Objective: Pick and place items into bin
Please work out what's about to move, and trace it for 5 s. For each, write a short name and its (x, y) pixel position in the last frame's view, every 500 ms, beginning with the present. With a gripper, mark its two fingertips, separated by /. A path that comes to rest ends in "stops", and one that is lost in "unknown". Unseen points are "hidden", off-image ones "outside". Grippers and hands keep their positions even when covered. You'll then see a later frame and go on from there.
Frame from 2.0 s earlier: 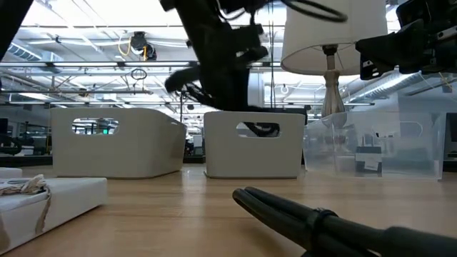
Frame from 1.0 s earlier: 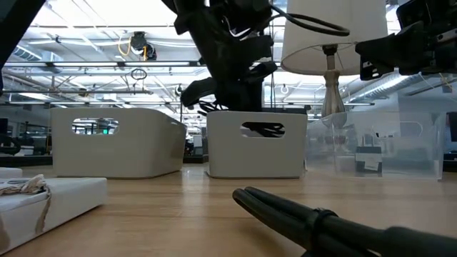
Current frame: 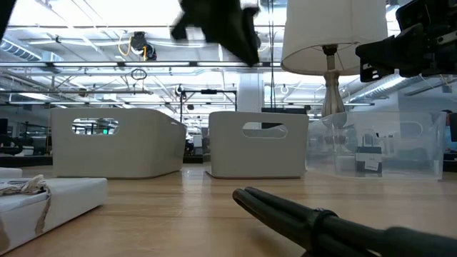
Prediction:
flat white box: (3, 174) (3, 174) (3, 174) (3, 174) (3, 174) (2, 175) (3, 175) (11, 146) (71, 67) (142, 27) (131, 65)
robot's left gripper: (259, 59)/(255, 61) (160, 14)/(159, 13) (43, 68)/(43, 68) outside (17, 149)/outside outside outside outside (87, 45)/(86, 45) (152, 39)/(152, 39) (130, 94)/(130, 94)

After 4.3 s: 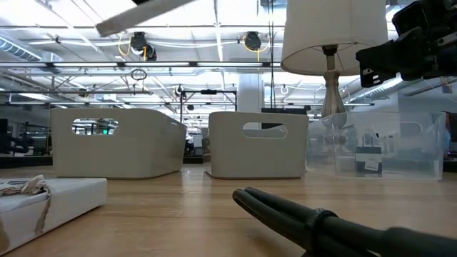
flat white box: (146, 11) (136, 49) (125, 88) (114, 126) hidden hidden hidden hidden hidden hidden hidden
robot's left gripper: (156, 12)/(156, 12) (144, 71)/(144, 71) (135, 110)/(135, 110) (121, 121)/(122, 121) (129, 125)/(130, 125) (125, 132)/(133, 133) (151, 72)/(157, 71) outside (222, 16)/(195, 22) (180, 14)/(49, 48) (150, 128)/outside
robot's right gripper: (357, 57)/(357, 57) (357, 57)/(357, 57) (357, 57)/(357, 57) (357, 57)/(357, 57) (357, 57)/(357, 57) (357, 57)/(357, 57) (357, 57)/(357, 57) (357, 57)/(357, 57) (358, 67)/(357, 67) (357, 69)/(357, 69) (353, 69)/(353, 69)

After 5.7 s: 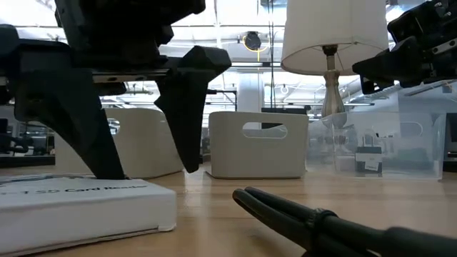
white and green card reader box: (64, 209) (32, 212) (89, 111) (160, 24) (149, 58) (146, 92) (138, 115) (132, 120) (135, 120) (141, 117) (144, 112)
robot's left gripper: (182, 178)/(108, 208) (89, 210)/(79, 213) (176, 116)/(174, 116) outside (154, 51)/(154, 51) (137, 104)/(137, 104) (120, 124)/(121, 124) (120, 124)/(121, 124) (121, 122)/(124, 122) (116, 122)/(132, 121) (114, 119)/(135, 115)

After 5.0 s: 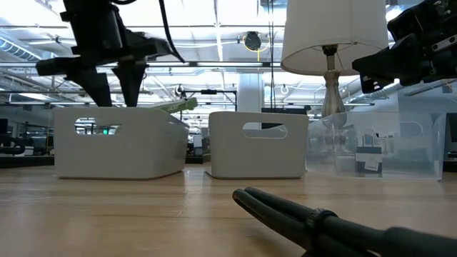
white and green card reader box: (144, 112) (120, 112) (122, 112) (119, 110) (120, 115) (120, 114) (122, 114) (127, 108) (134, 93) (142, 78) (131, 107)
robot's left gripper: (114, 119)/(135, 115) (93, 103)/(113, 103) (99, 103)/(113, 103) (102, 103)/(112, 103) (88, 105)/(114, 106) (93, 101)/(113, 104) (98, 99)/(118, 102) (104, 92)/(122, 96) (129, 63)/(145, 61) (128, 62)/(143, 58) (126, 62)/(141, 57)
robot's right gripper: (353, 66)/(353, 66) (353, 66)/(353, 66) (353, 64)/(353, 64) (353, 64)/(353, 64) (353, 64)/(353, 65) (354, 50)/(354, 50) (314, 42)/(314, 42) (233, 40)/(233, 40) (184, 34)/(184, 34) (171, 77)/(171, 77) (169, 23)/(169, 23)

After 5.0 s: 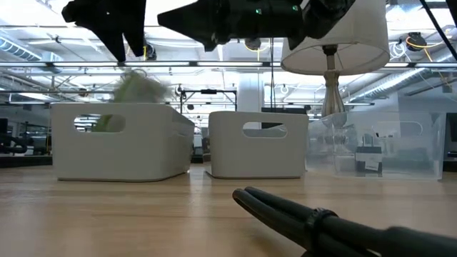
flat white and green box: hidden hidden hidden hidden hidden hidden hidden (58, 48) (148, 46) (125, 95) (117, 120)
robot's left gripper: (126, 62)/(141, 57) (126, 58)/(135, 53) (47, 27)/outside outside outside outside outside (30, 24)/(29, 23) (123, 55)/(123, 55) (112, 95)/(112, 95) (113, 106)/(117, 105)
robot's right gripper: (169, 23)/(169, 23) (179, 26)/(179, 26) outside (373, 4)/(373, 4) outside stops

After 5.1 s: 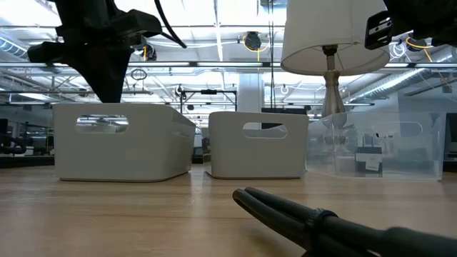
robot's left gripper: (112, 106)/(118, 105) (152, 47)/(155, 43) (183, 20)/(183, 19) (134, 23)/(134, 23) (135, 41)/(135, 41) (116, 55)/(116, 55) (118, 53)/(118, 53) (127, 80)/(127, 80) (127, 64)/(127, 64) stops
robot's right gripper: outside outside (377, 14)/(377, 14) (362, 52)/(362, 52) (358, 45)/(358, 45) (372, 23)/(372, 23) (364, 42)/(364, 42) (357, 64)/(357, 64) (356, 53)/(356, 53) (352, 60)/(352, 60) (352, 60)/(352, 60)

